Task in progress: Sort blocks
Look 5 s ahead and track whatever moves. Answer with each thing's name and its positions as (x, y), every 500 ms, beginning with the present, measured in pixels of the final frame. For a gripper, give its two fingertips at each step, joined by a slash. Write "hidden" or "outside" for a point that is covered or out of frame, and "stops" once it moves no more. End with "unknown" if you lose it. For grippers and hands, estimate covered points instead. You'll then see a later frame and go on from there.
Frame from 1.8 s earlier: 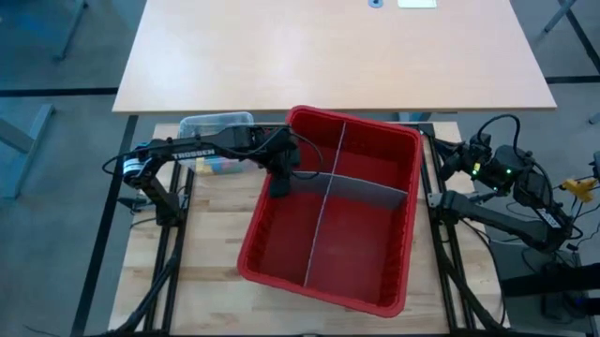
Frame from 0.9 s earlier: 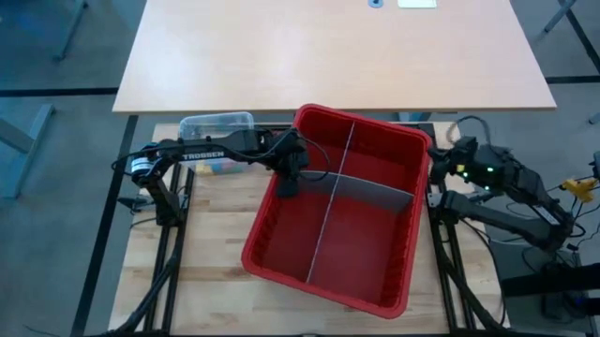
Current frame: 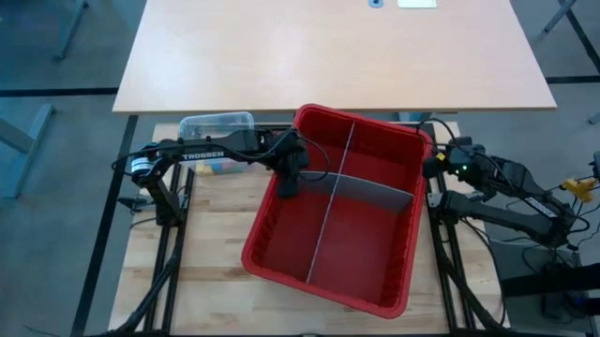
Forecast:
red divided bin: (337, 210) (337, 209) (333, 201) stops
robot's left gripper: (300, 173)/(300, 173) (300, 170)/(300, 170) (301, 160)/(301, 160) (303, 156)/(303, 156) (303, 153)/(303, 153) (303, 149)/(303, 149) (303, 147)/(303, 147) (303, 146)/(303, 146) (304, 145)/(304, 145) (304, 144)/(304, 144) (304, 148)/(304, 149)
robot's right gripper: (434, 151)/(434, 151) (427, 155)/(427, 155) (422, 156)/(422, 156) stops

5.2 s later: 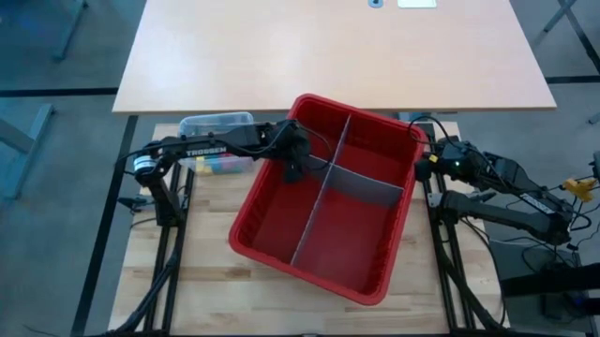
red divided bin: (330, 198) (329, 198) (329, 198) (329, 198) (329, 198) (332, 198) (352, 202) stops
robot's left gripper: (302, 150)/(302, 153) (297, 137)/(299, 145) (278, 133)/(282, 141) (267, 142)/(273, 151) (255, 165)/(260, 170) (264, 180)/(268, 184) (281, 188)/(282, 191) (280, 183)/(281, 186) stops
robot's right gripper: (421, 156)/(421, 156) (421, 155)/(421, 155) (421, 154)/(421, 154) (421, 154)/(421, 154) (421, 154)/(421, 154) (421, 152)/(421, 152) (422, 149)/(422, 149) (450, 148)/(450, 148) (437, 154)/(437, 154) (414, 145)/(414, 145) (413, 140)/(413, 140)

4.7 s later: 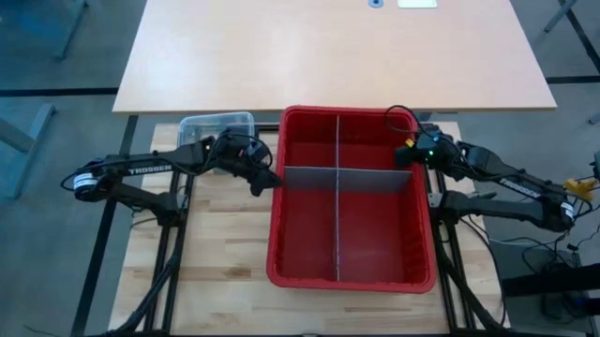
red divided bin: (349, 199) (349, 199) (349, 199) (352, 199) (367, 199) stops
clear plastic container: (217, 143) (217, 143) (217, 143) (217, 143) (217, 143) (217, 143) (217, 143) (217, 143) (218, 145) (223, 155) (228, 165)
blue rectangular block: hidden hidden hidden hidden hidden hidden hidden hidden (215, 165) (220, 173) (224, 181)
robot's left gripper: (284, 182)/(285, 184) (276, 180)/(276, 183) (267, 184)/(267, 184) (278, 191)/(278, 191) (290, 190)/(290, 190) (281, 179)/(281, 179) (250, 153)/(252, 155) (233, 148)/(242, 157) (230, 148)/(238, 158) (235, 155)/(241, 164) (252, 172)/(253, 174)
robot's right gripper: (406, 143)/(406, 143) (422, 140)/(422, 140) (429, 148)/(429, 148) (425, 147)/(425, 147) (415, 143)/(415, 143) (419, 139)/(419, 139) (412, 131)/(412, 131) (402, 122)/(402, 122) (393, 116)/(393, 116) (386, 117)/(388, 113) (385, 118)/(388, 113)

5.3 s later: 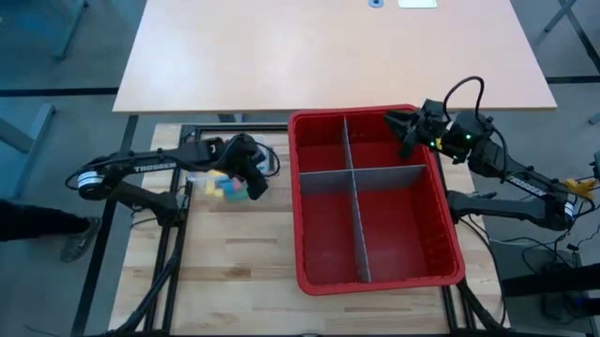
clear plastic container: (231, 171) (234, 183) (237, 192) (237, 201) (235, 207) stops
yellow cube block: (217, 192) (225, 199) (225, 211) (223, 221) (218, 230) (214, 238) (215, 236) (219, 231) (222, 226) stops
yellow rectangular block: (210, 186) (217, 194) (218, 208) (216, 220) (211, 228) (205, 237) (208, 238) (212, 236) stops
blue rectangular block: (226, 186) (233, 193) (236, 205) (235, 215) (231, 224) (227, 233) (229, 232) (233, 228) (236, 225) stops
green rectangular block: (236, 196) (244, 203) (245, 214) (243, 224) (238, 232) (233, 240) (234, 239) (238, 236) (241, 232) stops
red rectangular block: (237, 183) (247, 190) (258, 205) (261, 217) (254, 225) (246, 233) (250, 232) (256, 228) (262, 225) stops
robot's left gripper: (265, 178)/(267, 181) (272, 179)/(274, 183) (271, 190)/(272, 193) (271, 192)/(272, 194) (267, 204)/(268, 206) (268, 206)/(270, 208) (270, 196)/(274, 202) (272, 192)/(278, 200) (270, 185)/(277, 195) (271, 175)/(278, 186) (250, 170)/(256, 185)

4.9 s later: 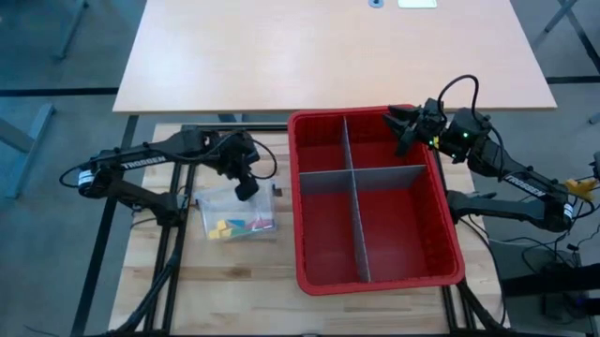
clear plastic container: (235, 211) (235, 210) (238, 202) (240, 194) (249, 194) (252, 197) (251, 191) (249, 185) stops
yellow cube block: (221, 225) (221, 225) (221, 218) (221, 211) (237, 218) (241, 225) (243, 217) (244, 210) (245, 206) stops
yellow rectangular block: (215, 234) (215, 234) (218, 224) (221, 214) (241, 225) (247, 231) (251, 225) (255, 219) (257, 216) stops
blue rectangular block: (236, 223) (236, 223) (237, 216) (238, 209) (251, 213) (255, 218) (256, 210) (257, 203) (257, 199) stops
green rectangular block: (241, 230) (241, 230) (243, 223) (246, 215) (259, 217) (263, 222) (266, 209) (268, 196) (269, 189) (268, 187) (267, 184)
red rectangular block: (262, 224) (262, 224) (263, 215) (264, 206) (277, 201) (278, 205) (276, 193) (273, 181) (265, 178) (254, 181) (243, 183)
blue cube block: (248, 196) (248, 196) (247, 184) (245, 173) (245, 166) stops
robot's left gripper: (251, 171)/(258, 185) (229, 177)/(234, 193) (215, 174)/(221, 189) (219, 177)/(221, 182) (229, 185)/(229, 185) (230, 189)/(230, 189) (228, 190)/(228, 190) (224, 183)/(224, 183) stops

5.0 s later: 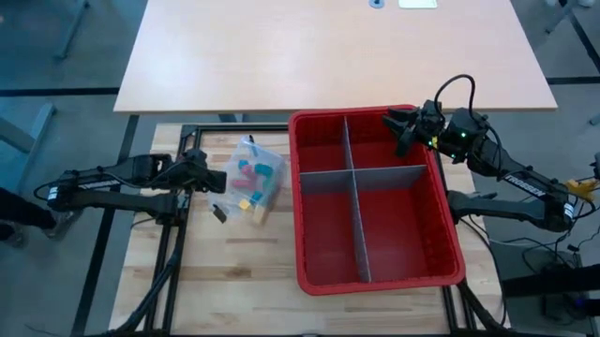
clear plastic container: (247, 181) (245, 182) (243, 183) (242, 183) (247, 180) (255, 172) (252, 165) (253, 156) (248, 153) (243, 150) (240, 148)
yellow cube block: (245, 204) (240, 207) (235, 211) (237, 213) (253, 208) (267, 197) (270, 187) (276, 178) (245, 202) (214, 227) (195, 242)
yellow rectangular block: (259, 213) (253, 215) (247, 216) (250, 213) (266, 204) (275, 192) (277, 181) (283, 168) (272, 178) (260, 187) (253, 193)
blue rectangular block: (256, 198) (251, 199) (245, 200) (243, 200) (251, 195) (261, 185) (261, 176) (265, 165) (240, 189) (216, 213) (201, 227)
green rectangular block: (267, 184) (260, 183) (253, 182) (245, 180) (245, 176) (249, 170) (250, 165) (255, 157) (247, 180) (239, 203) (234, 217)
red rectangular block: (243, 183) (248, 186) (254, 189) (255, 187) (255, 178) (259, 168) (258, 161) (262, 152) hidden hidden hidden
blue cube block: (244, 165) (244, 165) (244, 165) (238, 168) (226, 167) (219, 158) hidden hidden hidden hidden hidden
robot's left gripper: (220, 184)/(220, 184) (217, 185)/(223, 187) (214, 191)/(225, 196) (208, 203)/(218, 206) (243, 209)/(244, 210) (251, 192)/(252, 192) (248, 178)/(249, 178) (251, 173)/(251, 173) (246, 173)/(246, 173) (244, 173)/(244, 173) (228, 164)/(229, 164)

